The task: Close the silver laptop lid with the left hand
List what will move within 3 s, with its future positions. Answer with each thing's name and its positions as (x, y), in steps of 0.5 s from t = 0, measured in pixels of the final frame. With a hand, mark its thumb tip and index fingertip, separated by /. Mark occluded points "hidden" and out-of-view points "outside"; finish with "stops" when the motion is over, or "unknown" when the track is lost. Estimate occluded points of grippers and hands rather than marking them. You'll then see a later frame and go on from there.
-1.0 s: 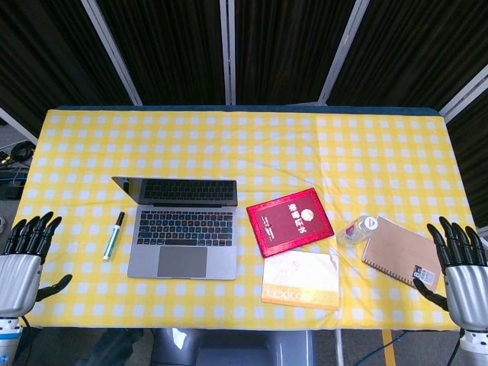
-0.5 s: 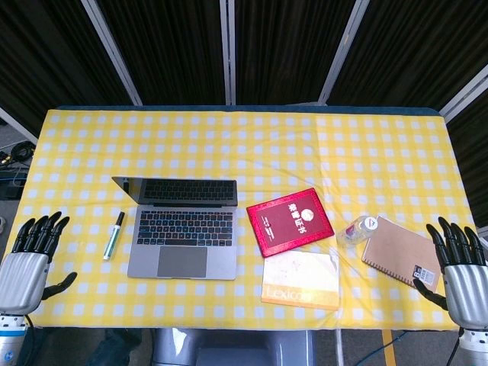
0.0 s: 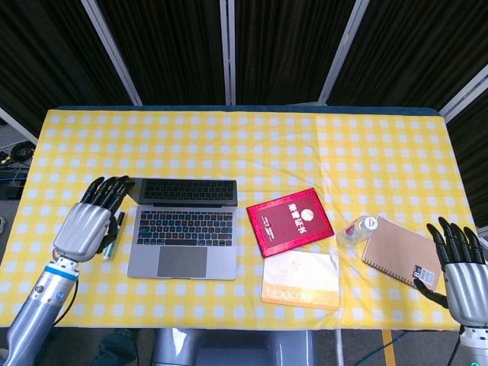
silver laptop: (182, 228) (182, 228) (182, 229) (182, 235) (182, 242) stops
left hand: (114, 218)/(133, 183) (150, 197)/(169, 162) (152, 196)/(172, 172) (146, 208)/(168, 191) (144, 236)/(167, 221) (145, 253)/(168, 241) (153, 263)/(174, 255)

